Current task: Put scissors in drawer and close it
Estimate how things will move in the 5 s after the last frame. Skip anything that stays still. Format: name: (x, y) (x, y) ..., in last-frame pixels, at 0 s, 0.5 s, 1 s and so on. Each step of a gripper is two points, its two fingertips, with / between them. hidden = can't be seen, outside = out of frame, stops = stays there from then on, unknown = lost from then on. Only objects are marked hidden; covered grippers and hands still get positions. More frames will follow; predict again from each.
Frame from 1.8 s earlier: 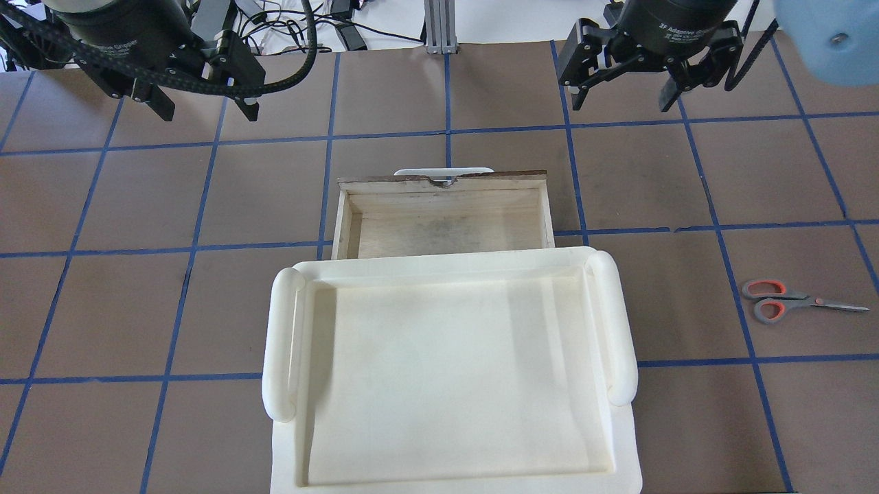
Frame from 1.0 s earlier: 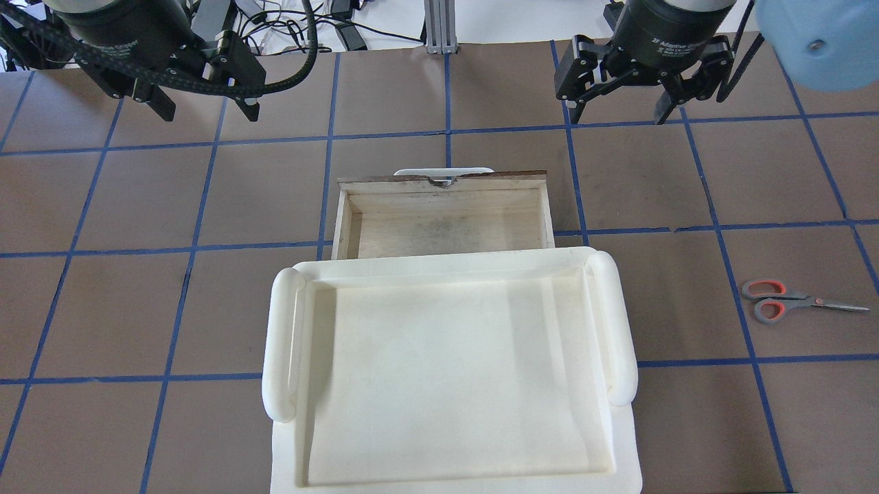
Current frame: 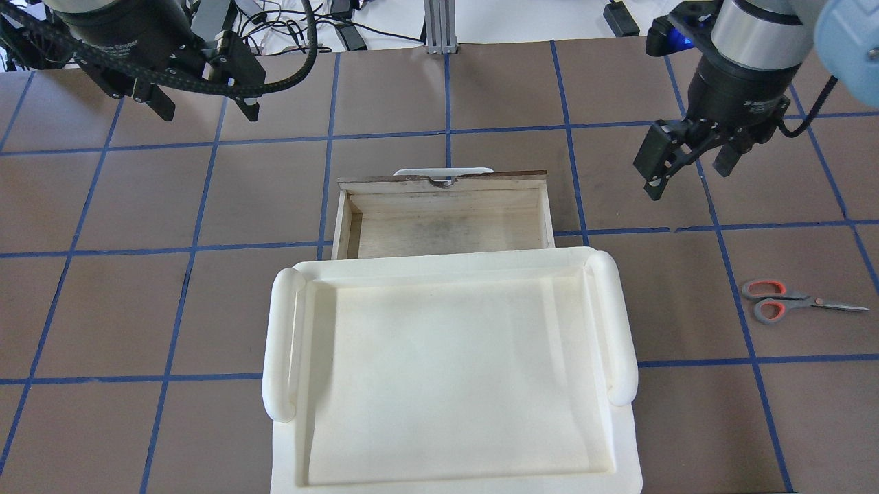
orange and gray scissors: (797, 302) (797, 302) (797, 302) (797, 302) (797, 302) (797, 302) (797, 302) (797, 302) (798, 304) (804, 299) (825, 278)
robot's right gripper: (654, 192)/(720, 171) (780, 245)/(811, 206) (839, 297)/(844, 247) (841, 323)/(841, 273) (831, 324)/(828, 276) (820, 326)/(814, 278) (818, 326)/(811, 282) (817, 320)/(812, 286) (817, 314)/(813, 292) (820, 311)/(817, 294) (846, 288)/(843, 271)

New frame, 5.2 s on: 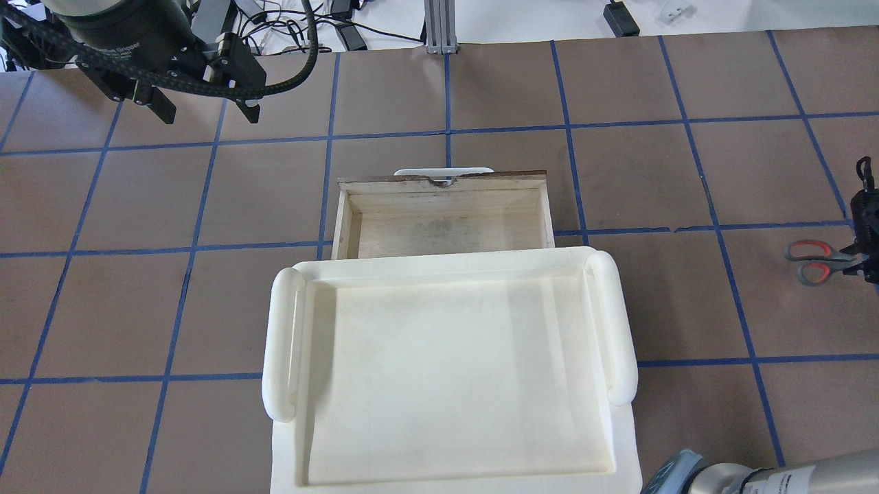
orange and gray scissors: (841, 261) (836, 198) (775, 160) (665, 167) (554, 175) (482, 190) (448, 208) (434, 224) (429, 231) (430, 233) (433, 239)
robot's right gripper: (862, 270)/(858, 253) (866, 207)/(862, 189) (795, 167)/(791, 149) (674, 170)/(671, 151) (566, 181)/(565, 163) (493, 196)/(493, 178) (449, 220)/(449, 201) (441, 235)/(441, 218) (443, 241)/(443, 224) (441, 241)/(441, 220) (439, 247)/(442, 199)

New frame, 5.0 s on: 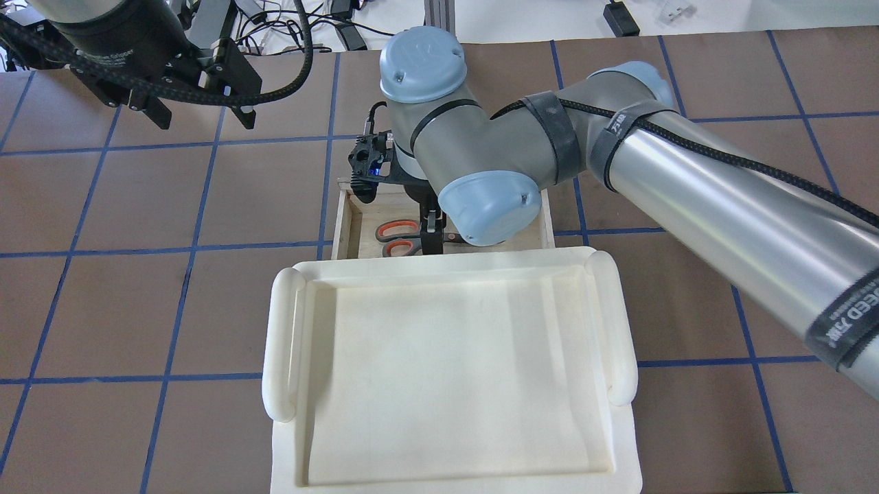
robot's left gripper: (173, 124)/(250, 122) (173, 130)/(249, 129) (178, 114)/(254, 113) (229, 80)/(297, 80) (286, 79)/(342, 81) (330, 99)/(380, 102) (361, 134)/(407, 137) (367, 153)/(413, 157) (364, 162)/(412, 166) (363, 165)/(411, 169) (361, 169)/(410, 173)
robot's right gripper: (439, 248)/(442, 202) (459, 212)/(472, 157) (522, 184)/(562, 135) (545, 170)/(613, 146) (546, 157)/(621, 147) (546, 130)/(622, 121) (566, 125)/(643, 119) (597, 132)/(675, 133) (599, 141)/(678, 142) stops

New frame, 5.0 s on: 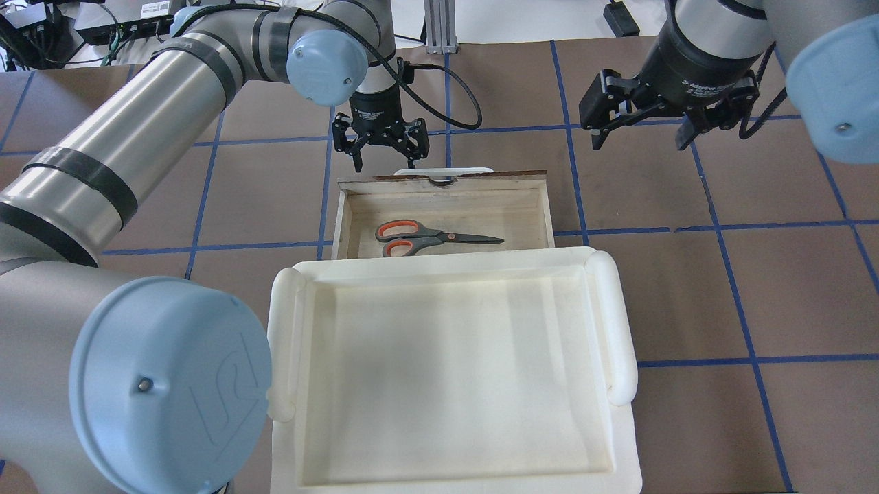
orange and gray scissors: (433, 239) (433, 243) (431, 252) (429, 263) (427, 273) hidden hidden hidden hidden hidden hidden
wooden drawer with white handle: (444, 222) (442, 226) (440, 235) (438, 244) (436, 253) (438, 257) (438, 258) (438, 258) (438, 258) (438, 260) (438, 271)
robot's left gripper: (361, 169)/(410, 172) (359, 172)/(408, 175) (354, 175)/(405, 178) (348, 186)/(400, 190) (343, 196)/(395, 201) (339, 193)/(392, 197) (356, 171)/(407, 174) (384, 178)/(435, 182) (396, 189)/(446, 195) (398, 200)/(449, 205) (393, 211)/(446, 216)

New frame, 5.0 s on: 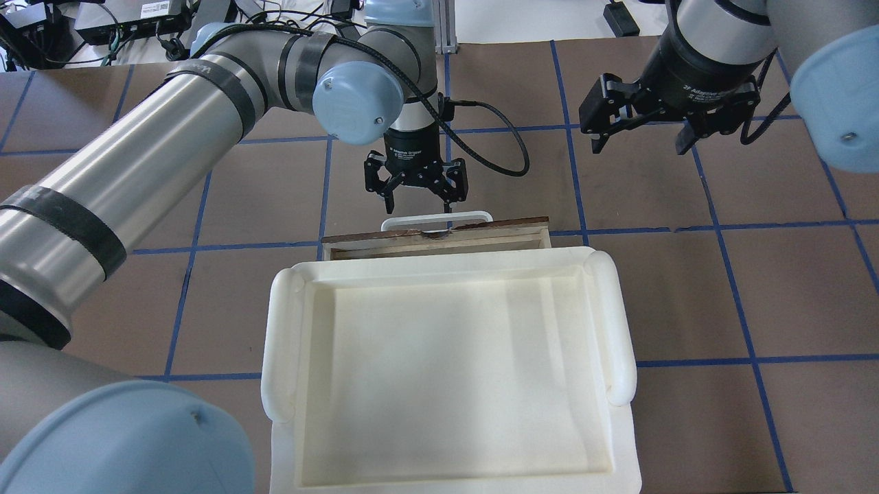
wooden drawer with white handle: (438, 270) (439, 283) (441, 298) hidden hidden hidden hidden hidden hidden hidden hidden
robot's left gripper: (393, 210)/(446, 215) (388, 222)/(441, 227) (383, 237)/(438, 241) (383, 253)/(439, 256) (385, 260)/(441, 263) (386, 265)/(444, 265) (383, 261)/(440, 260) (355, 209)/(414, 204) (246, 137)/(311, 127) (177, 98)/(247, 86) (163, 123)/(238, 114)

